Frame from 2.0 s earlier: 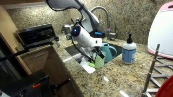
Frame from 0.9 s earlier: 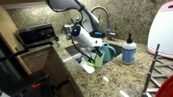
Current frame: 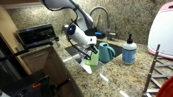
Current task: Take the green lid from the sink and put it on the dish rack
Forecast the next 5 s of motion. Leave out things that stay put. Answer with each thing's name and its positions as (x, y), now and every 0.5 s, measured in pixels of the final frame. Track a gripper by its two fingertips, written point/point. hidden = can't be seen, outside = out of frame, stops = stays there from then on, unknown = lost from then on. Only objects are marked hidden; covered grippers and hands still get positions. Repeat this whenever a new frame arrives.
green plastic lid: (94, 58) (93, 58) (90, 57) (87, 54) (83, 49) (79, 43) (79, 37) (83, 31) (87, 24) (91, 19) (92, 19)
translucent plastic container: (94, 57) (93, 57) (89, 57) (87, 57) stops
green plastic lid: (90, 63) (90, 63) (86, 63) (85, 63) stops
gripper: (96, 52)/(96, 52) (96, 53)/(96, 52) (91, 51)/(91, 51) (87, 47)/(87, 47) (84, 44)/(84, 43) (78, 38)/(78, 38) (79, 31)/(78, 30) (83, 24)/(82, 24) (87, 17)/(86, 17) (94, 11)/(93, 10) (93, 11)/(93, 11)

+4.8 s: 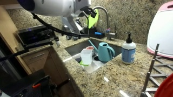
green plastic lid: (93, 19) (92, 19) (92, 7) hidden hidden hidden hidden hidden hidden hidden hidden
gripper: (94, 11)/(93, 11) (93, 11)/(92, 11) outside outside outside outside outside outside outside outside outside

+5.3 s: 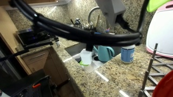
green plastic lid: (161, 1) (164, 4) (163, 9) (157, 17) (157, 21) (160, 23) (161, 24) (166, 23) (168, 26) (168, 34) (172, 39)
gripper: outside outside outside outside outside/(172, 1) outside outside outside outside outside outside

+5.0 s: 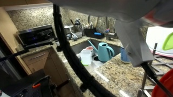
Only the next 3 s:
green plastic lid: (172, 39) (170, 43) (168, 49) (167, 54) (165, 59) hidden hidden

